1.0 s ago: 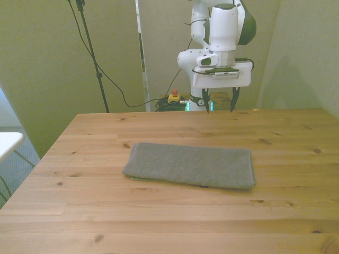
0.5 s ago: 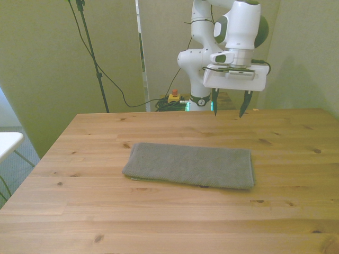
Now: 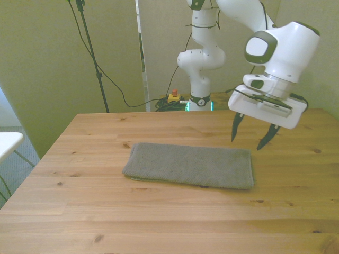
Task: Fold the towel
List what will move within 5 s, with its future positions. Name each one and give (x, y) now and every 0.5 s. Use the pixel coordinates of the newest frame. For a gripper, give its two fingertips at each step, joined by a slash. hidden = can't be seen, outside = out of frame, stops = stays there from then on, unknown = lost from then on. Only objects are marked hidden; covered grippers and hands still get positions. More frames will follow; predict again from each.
gray towel: (190, 166) (190, 166) (190, 166) (190, 166) (189, 165) (188, 165) (185, 163) (180, 160) (175, 157) (168, 155) (162, 156)
gripper: (232, 138)/(256, 146) (253, 154)/(275, 166) (245, 156)/(265, 169) (233, 155)/(252, 169) (221, 156)/(241, 169) (221, 158)/(235, 168) (226, 160)/(231, 163) (220, 143)/(221, 143) (197, 138)/(197, 138) (178, 139)/(179, 139) (164, 134)/(165, 135)

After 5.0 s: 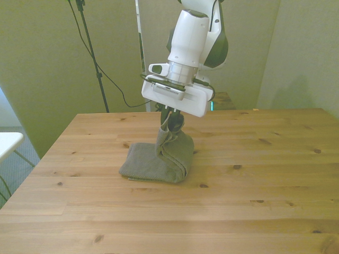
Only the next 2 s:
gripper: (164, 134)/(165, 135) (157, 141)/(157, 141) (148, 145)/(153, 146) (145, 133)/(160, 136) (155, 112)/(176, 116)

